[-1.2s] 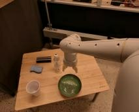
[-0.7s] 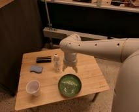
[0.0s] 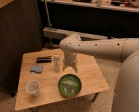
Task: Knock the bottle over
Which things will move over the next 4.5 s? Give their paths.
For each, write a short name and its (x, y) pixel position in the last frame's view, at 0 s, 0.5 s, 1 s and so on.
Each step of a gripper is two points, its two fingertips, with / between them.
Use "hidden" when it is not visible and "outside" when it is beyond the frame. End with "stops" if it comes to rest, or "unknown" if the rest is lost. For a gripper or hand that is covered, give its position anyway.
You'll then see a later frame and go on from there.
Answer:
clear plastic bottle: (57, 63) (57, 63) (57, 63) (57, 63) (57, 63) (57, 63) (57, 63) (57, 64) (57, 67) (58, 72)
robot's right gripper: (63, 70)/(76, 71) (63, 70)/(76, 71) (63, 69)/(76, 71) (66, 64)/(78, 66) (72, 57)/(76, 59) (68, 52)/(69, 52) (61, 50)/(61, 51) (54, 52)/(55, 52) (52, 58)/(53, 58) (58, 67)/(61, 67)

